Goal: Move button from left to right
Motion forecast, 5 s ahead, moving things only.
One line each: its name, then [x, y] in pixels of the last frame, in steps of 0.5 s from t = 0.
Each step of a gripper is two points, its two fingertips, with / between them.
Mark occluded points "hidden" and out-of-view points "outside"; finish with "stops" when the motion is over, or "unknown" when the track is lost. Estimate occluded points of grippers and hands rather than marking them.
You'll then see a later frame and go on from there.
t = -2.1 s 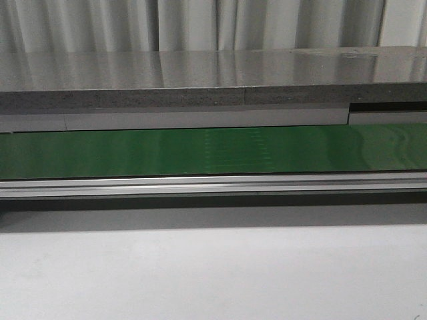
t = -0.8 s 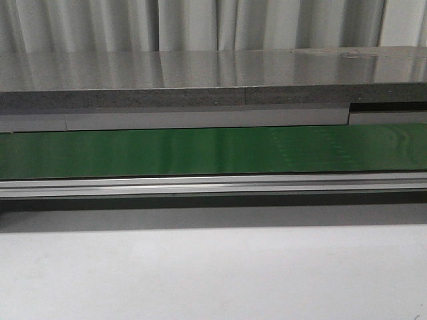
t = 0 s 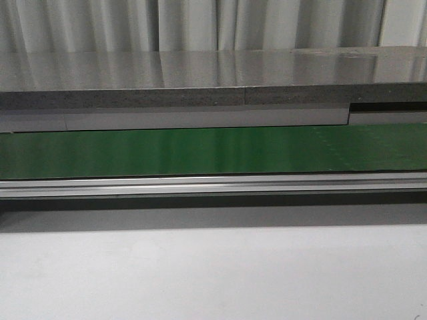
black push button with yellow cap: hidden hidden hidden hidden [9, 143] [34, 144] [64, 144] [95, 143] [129, 142] [161, 142] [194, 141]

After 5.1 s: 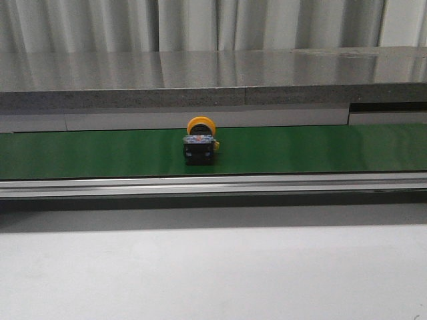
black push button with yellow cap: [201, 141] [233, 140] [266, 139] [299, 138] [330, 135] [351, 118] [371, 101] hidden hidden hidden hidden
robot's right gripper: outside outside outside [382, 60]/outside [339, 108]/[386, 111] [344, 139]/[375, 140] [352, 116]/[382, 115] outside outside outside outside

